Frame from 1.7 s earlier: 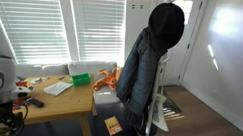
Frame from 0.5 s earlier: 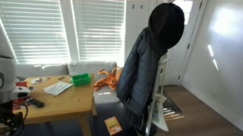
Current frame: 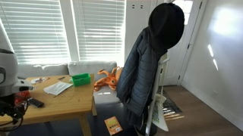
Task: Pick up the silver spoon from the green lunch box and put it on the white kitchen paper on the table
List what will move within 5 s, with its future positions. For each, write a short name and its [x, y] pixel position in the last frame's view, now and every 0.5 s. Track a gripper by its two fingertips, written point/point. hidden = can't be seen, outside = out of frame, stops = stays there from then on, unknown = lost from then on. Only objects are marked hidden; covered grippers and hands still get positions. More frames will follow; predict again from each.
silver spoon: [78, 79] [78, 79] [78, 79] [78, 79] [78, 79] [78, 79] [78, 79] [78, 79] [78, 78] [77, 77] [77, 74]
gripper: [15, 125]/outside [31, 94]/[18, 88] [53, 78]/[47, 71] [61, 75]/[56, 68] [66, 77]/[62, 70] [71, 79]/[68, 73] [70, 79]/[68, 73] [71, 78]/[70, 74] [72, 77]/[72, 75] [71, 76]/[71, 76] [71, 74]/[71, 73]

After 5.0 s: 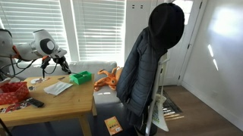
silver spoon: [77, 74] [72, 73] [65, 75] [56, 80] [56, 81] [54, 85] [55, 87] [57, 87] stops
gripper: [71, 74]/[71, 73] [66, 72]/[66, 71] [58, 75]/[58, 74] [48, 83]/[47, 82] [49, 84]/[48, 83] [45, 88]/[44, 88] [46, 90]/[45, 90] [49, 90]/[48, 90] [50, 94]/[47, 93] [48, 93]/[41, 91] [41, 85]/[30, 83]

